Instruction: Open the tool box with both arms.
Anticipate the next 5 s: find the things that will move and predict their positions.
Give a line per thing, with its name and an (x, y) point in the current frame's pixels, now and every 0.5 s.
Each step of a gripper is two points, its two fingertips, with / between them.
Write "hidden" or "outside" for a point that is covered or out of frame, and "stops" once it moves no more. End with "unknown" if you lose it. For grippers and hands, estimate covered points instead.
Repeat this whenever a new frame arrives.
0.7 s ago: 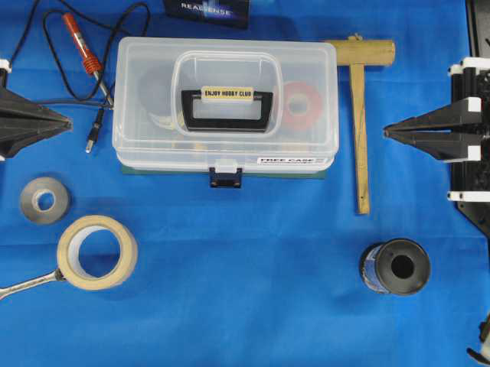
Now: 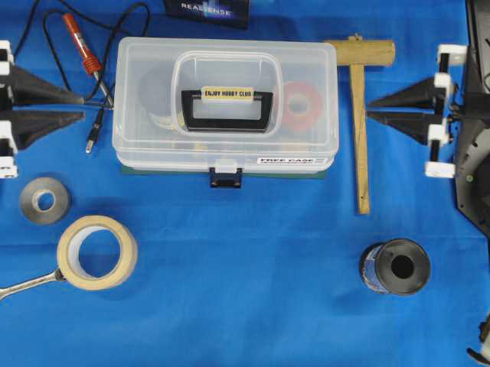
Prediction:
clear plastic toolbox lid: (226, 99) (226, 99) (226, 99) (226, 98) (227, 92) (227, 85) (227, 69) (227, 40) (229, 26) stops
robot's left gripper: (79, 98)/(80, 119) (93, 83)/(103, 136) (112, 85)/(123, 136) (111, 84)/(122, 135) (104, 70)/(116, 124) (100, 59)/(114, 113) (93, 29)/(114, 82) outside/(113, 40) outside/(118, 7) outside outside
robot's right gripper: (368, 120)/(371, 98) (352, 136)/(365, 87) (333, 131)/(346, 84) (328, 129)/(342, 81) (334, 119)/(348, 69) (337, 111)/(352, 59) (338, 89)/(357, 38) (341, 54)/(365, 6) (342, 25)/outside outside outside

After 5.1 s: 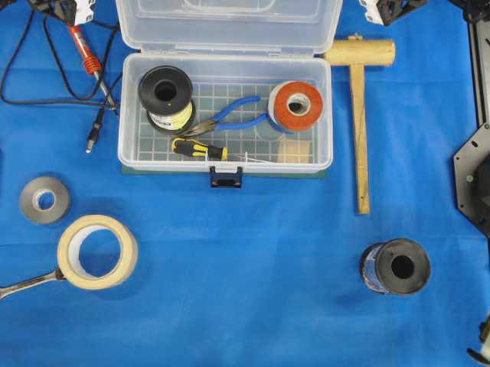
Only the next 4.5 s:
robot's left gripper: outside outside outside (75, 34)/(95, 87) (88, 87)/(94, 145) (57, 90)/(62, 149) (54, 103)/(56, 161) (54, 104)/(56, 161) (55, 108)/(55, 165) (55, 108)/(55, 165)
robot's right gripper: outside outside outside (338, 98)/(355, 47) (333, 167)/(335, 111) (379, 167)/(381, 109) (386, 176)/(388, 123) stops

